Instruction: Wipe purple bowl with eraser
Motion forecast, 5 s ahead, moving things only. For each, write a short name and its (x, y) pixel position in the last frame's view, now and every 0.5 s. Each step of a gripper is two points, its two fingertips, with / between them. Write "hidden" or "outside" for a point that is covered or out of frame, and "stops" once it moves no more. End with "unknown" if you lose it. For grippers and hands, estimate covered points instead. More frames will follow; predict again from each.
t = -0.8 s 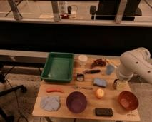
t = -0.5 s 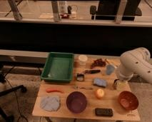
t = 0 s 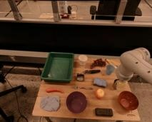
robot's right gripper: (119, 90)/(114, 72) (119, 90)/(114, 72) (119, 90)/(114, 72) (119, 90)/(114, 72) (118, 96)/(113, 78) (119, 103)/(112, 85) (117, 108)/(110, 89) (116, 114)/(108, 95) (115, 119)/(108, 100) (113, 121)/(106, 103) outside/(106, 104)

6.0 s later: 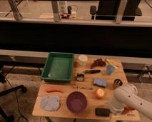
black rectangular eraser: (104, 112) (104, 112) (104, 112) (104, 112) (104, 112) (104, 113) (104, 114) (104, 113) (98, 114) (89, 116) (85, 114)
robot's right gripper: outside/(105, 104) outside/(105, 103) outside/(105, 104) outside/(104, 104) outside/(104, 104) (109, 119)/(105, 108) (108, 114)/(107, 112) (110, 112)/(109, 110) (103, 113)/(103, 111) (93, 117)/(91, 115) (88, 114)/(87, 112)

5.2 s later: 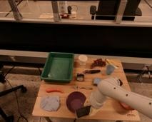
black rectangular eraser: (84, 111) (82, 108) (77, 108) (72, 105) (67, 103) (63, 105) (70, 106) (75, 106) (73, 101) (71, 103) (69, 107)
robot's right gripper: (88, 110)/(87, 108) (86, 107)/(85, 105) (80, 106)/(79, 104) (77, 102)/(76, 100) (70, 102)/(69, 100) (67, 103)/(66, 101) (74, 104)/(73, 103) (79, 105)/(78, 104) (77, 100)/(76, 99) (75, 95)/(74, 94) (72, 104)/(71, 102)

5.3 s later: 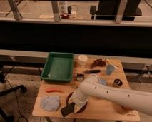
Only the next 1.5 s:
black rectangular eraser: (68, 109) (72, 105) (75, 101) (71, 102)
robot's right gripper: (72, 107)/(71, 105) (77, 105)/(76, 103) (79, 98)/(78, 96) (75, 98)/(74, 96)

